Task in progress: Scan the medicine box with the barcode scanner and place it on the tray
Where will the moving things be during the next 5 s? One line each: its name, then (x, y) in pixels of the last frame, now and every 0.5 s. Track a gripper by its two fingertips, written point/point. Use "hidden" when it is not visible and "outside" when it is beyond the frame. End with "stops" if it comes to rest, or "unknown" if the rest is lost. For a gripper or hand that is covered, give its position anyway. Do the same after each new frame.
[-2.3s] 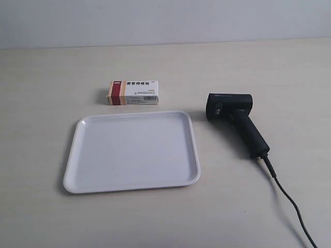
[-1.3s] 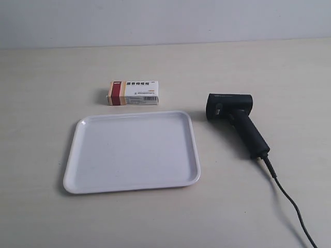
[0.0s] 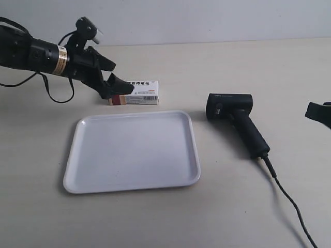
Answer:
white and red medicine box: (133, 93) (135, 92) (131, 95) (126, 99) (123, 108) (121, 120) (122, 125) (124, 123) (123, 119) (126, 125) (129, 138)
black barcode scanner: (238, 120) (238, 120) (238, 120) (238, 120) (239, 119) (245, 120) (256, 120) (265, 108) (265, 101) (253, 116) (240, 128)
robot's left gripper: (117, 69)/(134, 90) (129, 80)/(142, 102) (141, 63)/(145, 79) (129, 74)/(129, 102) (126, 94)/(125, 122) (123, 112)/(124, 137) (124, 115)/(125, 140) (126, 112)/(127, 136) (125, 110)/(127, 134) (121, 115)/(124, 137) (125, 127)/(132, 156)
robot's right gripper: (323, 109)/(323, 109) (323, 108)/(323, 108) (302, 102)/(306, 103) (229, 128)/(271, 124) (223, 118)/(249, 113) (233, 121)/(256, 108) (231, 126)/(254, 111) (248, 113)/(272, 96) (252, 101)/(278, 83) (236, 120)/(260, 106) (225, 131)/(249, 122)

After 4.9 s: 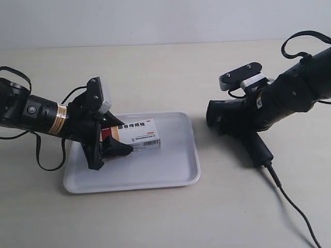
robot's left gripper: (127, 131)/(132, 152) (109, 68)/(130, 102) (91, 86)/(91, 87) outside outside outside outside outside stops
robot's right gripper: (225, 131)/(249, 121) (245, 64)/(288, 55) outside outside outside outside outside outside outside outside outside

